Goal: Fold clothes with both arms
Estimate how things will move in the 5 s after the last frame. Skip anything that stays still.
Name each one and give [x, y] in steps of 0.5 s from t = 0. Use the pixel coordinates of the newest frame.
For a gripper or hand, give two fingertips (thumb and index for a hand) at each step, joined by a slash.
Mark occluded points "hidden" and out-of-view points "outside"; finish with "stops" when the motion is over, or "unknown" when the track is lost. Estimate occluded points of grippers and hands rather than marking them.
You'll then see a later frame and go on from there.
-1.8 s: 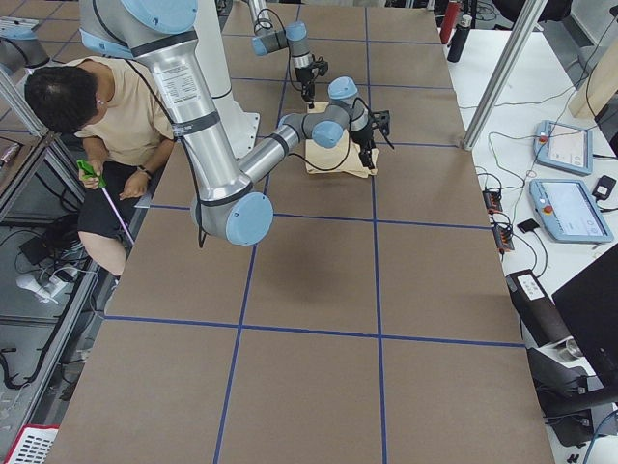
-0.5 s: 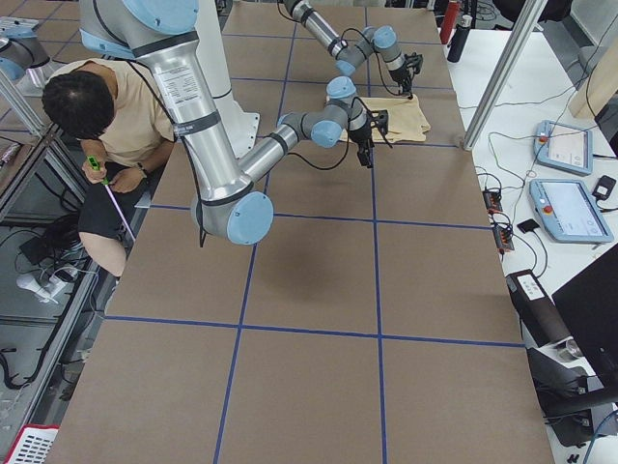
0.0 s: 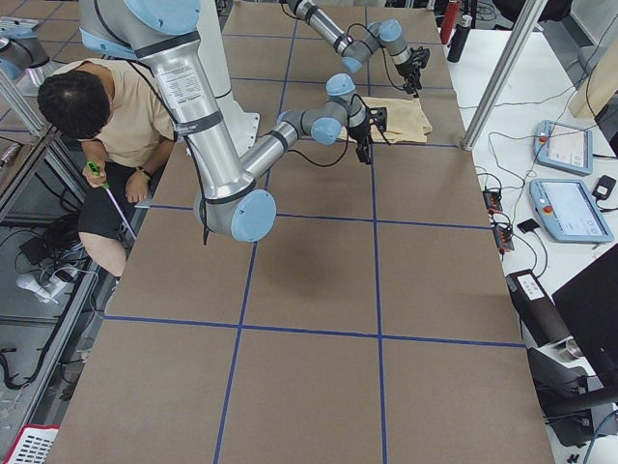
pale yellow shirt: [378, 120] [378, 120] [378, 120] [378, 120] [378, 120] [378, 120] [378, 120] [378, 120] [373, 124] [365, 131] [358, 138]
robot's left gripper: [418, 87]/[414, 97] [407, 76]/[399, 88] [405, 76]/[398, 88] stops
robot's right gripper: [371, 142]/[369, 161] [373, 126]/[367, 142] [362, 130]/[357, 141] [357, 135]/[354, 142] [356, 137]/[354, 142] [356, 139]/[354, 144] [355, 140]/[354, 142] [355, 138]/[355, 138] [342, 148]/[342, 148] [330, 155]/[330, 156] [338, 138]/[334, 151]

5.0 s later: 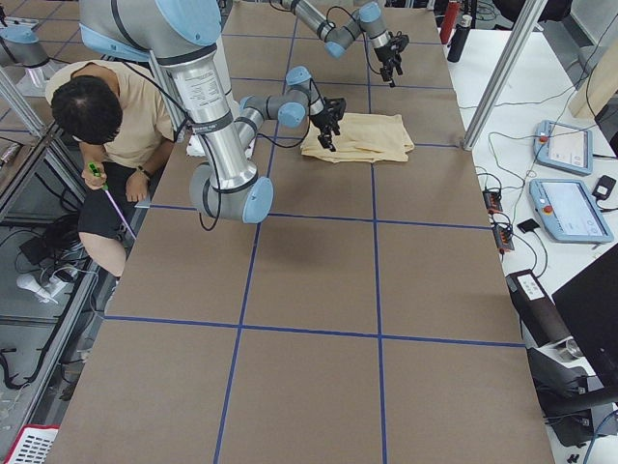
green-handled reacher stick: [116, 207] [112, 209] [112, 211] [116, 212] [120, 213] [123, 214] [123, 215] [122, 217] [120, 218] [117, 219] [114, 220]
hand on the left: [102, 176]/[99, 186] [99, 175]/[96, 185] [100, 176]/[96, 185] [108, 177]/[104, 187] [116, 179]/[112, 189] [121, 180]/[117, 191] [122, 182]/[118, 192] [122, 183]/[118, 193] [118, 183]/[113, 193] [113, 183]/[109, 193] [108, 184]/[104, 193]
robot's left gripper: [401, 76]/[393, 88] [400, 77]/[393, 88] [400, 77]/[393, 88] [400, 77]/[393, 88] [400, 77]/[393, 88] [400, 77]/[392, 89] [399, 78]/[392, 89] [399, 78]/[392, 89] [373, 78]/[367, 85] [332, 94]/[328, 100] [317, 108]/[314, 117]
robot's right gripper: [339, 137]/[335, 150] [341, 143]/[340, 152] [343, 143]/[343, 148] [344, 145]/[344, 149] [348, 148]/[348, 148] [346, 162]/[346, 162] [344, 159]/[344, 164] [361, 141]/[360, 155] [350, 130]/[348, 146] [341, 129]/[338, 147] [339, 130]/[337, 147]

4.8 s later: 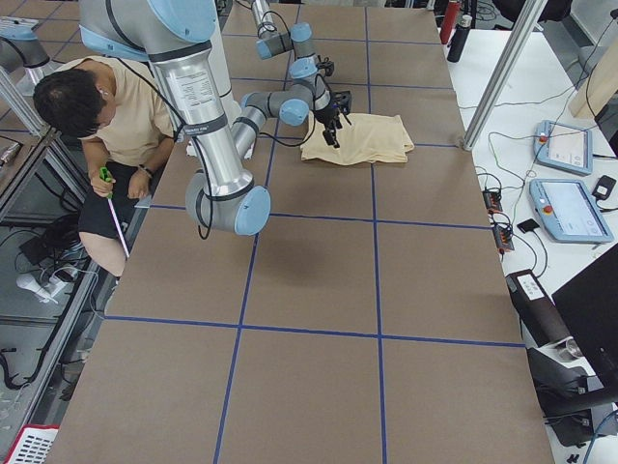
hand on the left: [111, 184]/[106, 193] [105, 184]/[100, 193] [98, 184]/[94, 193] [96, 184]/[92, 193] [97, 183]/[93, 193] [98, 182]/[94, 192] stops
robot's left gripper: [321, 105]/[317, 113] [317, 112]/[314, 118] [316, 112]/[314, 118] [316, 113]/[313, 119] [316, 113]/[313, 119] [315, 114]/[313, 119] stops
robot's right gripper: [340, 130]/[338, 147] [339, 130]/[336, 147] [338, 130]/[336, 148] [338, 130]/[335, 148] [338, 130]/[336, 147] [338, 130]/[335, 147] [338, 129]/[336, 147] [337, 129]/[335, 146] [327, 131]/[319, 148] [322, 139]/[312, 152] [320, 142]/[312, 153]

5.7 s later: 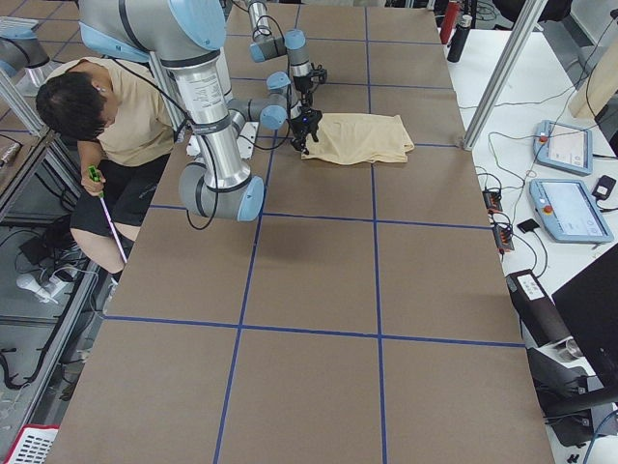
pale yellow shirt: [357, 139] [359, 138] [359, 138] [355, 137] [347, 137] [337, 138] [327, 139] [327, 139] [331, 138] [334, 139] [337, 139]
hand on the left: [102, 179]/[99, 189] [101, 179]/[97, 189] [100, 179]/[97, 189] [100, 179]/[97, 189] [100, 179]/[97, 189] [100, 179]/[97, 189] [100, 179]/[97, 189] [100, 179]/[96, 189] [98, 179]/[94, 189] [93, 178]/[90, 189] [89, 177]/[87, 188]
robot's left gripper: [311, 117]/[311, 118] [311, 117]/[311, 117] [311, 117]/[311, 118] [310, 112]/[310, 112] [294, 88]/[294, 88] [289, 87]/[289, 87] [314, 98]/[314, 98] [339, 99]/[339, 100] [354, 108]/[354, 108] stops
robot's right gripper: [316, 142]/[308, 154] [317, 141]/[310, 150] [316, 142]/[315, 143] [315, 136]/[314, 138] [289, 117]/[288, 118] [288, 115]/[287, 116] [321, 124]/[320, 125] [335, 127]/[334, 128] [341, 128]/[340, 129] [352, 131]/[352, 132] [362, 128]/[358, 139]

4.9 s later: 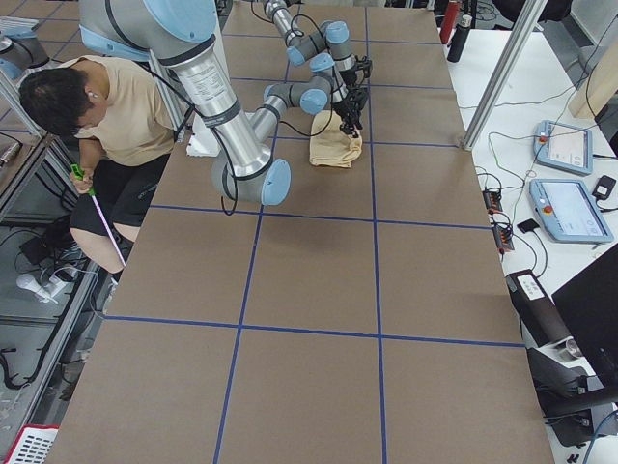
green-handled reacher stick: [103, 221] [107, 216] [110, 214] [113, 215] [117, 216] [115, 217] [112, 218] [113, 216] [113, 215] [106, 218] [107, 219]
hand on the left: [89, 178]/[86, 188] [91, 175]/[89, 186] [94, 167]/[91, 177] [96, 157]/[92, 165] [99, 147]/[93, 153] [100, 146]/[94, 151] [100, 146]/[95, 151] [103, 156]/[98, 166] [104, 164]/[100, 180] [94, 164]/[86, 175] [108, 152]/[102, 163]
hand on the right: outside [124, 184]/[119, 191] [121, 183]/[116, 191] [117, 183]/[111, 191] [112, 183]/[106, 191] [112, 183]/[106, 191] [112, 183]/[107, 191] [111, 182]/[105, 191] [110, 182]/[103, 191] [109, 179]/[102, 186] [109, 183]/[103, 195]
robot's left gripper: [356, 109]/[356, 110] [363, 96]/[357, 106] [363, 89]/[356, 99] [363, 88]/[356, 99] [363, 87]/[356, 97] [357, 65]/[349, 75] [359, 19]/[350, 29] outside outside outside/[339, 1] outside/[336, 2]
robot's right gripper: [361, 129]/[357, 139] [362, 122]/[355, 138] [354, 132]/[348, 147] [366, 145]/[364, 158] [381, 147]/[382, 160] [374, 153]/[376, 170] [373, 201]/[381, 223] [341, 260]/[347, 291] [309, 287]/[310, 321] [315, 282]/[312, 315] [318, 281]/[316, 315]

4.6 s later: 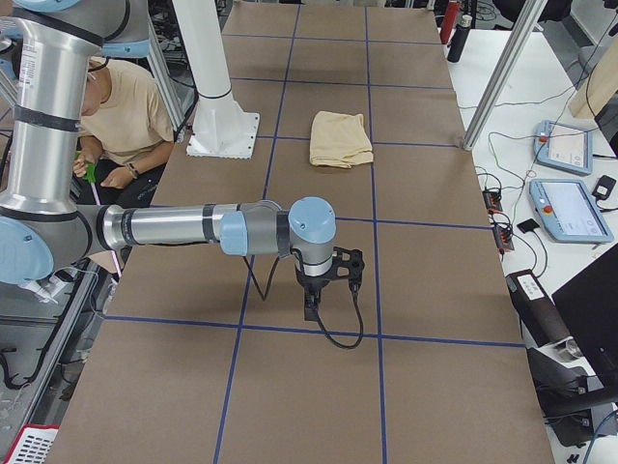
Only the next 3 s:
green-handled reacher stick: [103, 218] [109, 219] [99, 230] [87, 242] [100, 234] [113, 226] [125, 218]
hand on the left: [91, 164]/[82, 174] [115, 148]/[109, 159] [113, 154]/[106, 167] [108, 162]/[99, 178] [113, 166]/[105, 180] [118, 170]/[110, 182] [124, 174]/[116, 184]
hand on the right: [108, 178]/[101, 185] [110, 185]/[103, 199] [106, 186]/[101, 200] [101, 186]/[99, 200] [109, 186]/[105, 199] [116, 186]/[111, 198] [124, 187]/[117, 196]

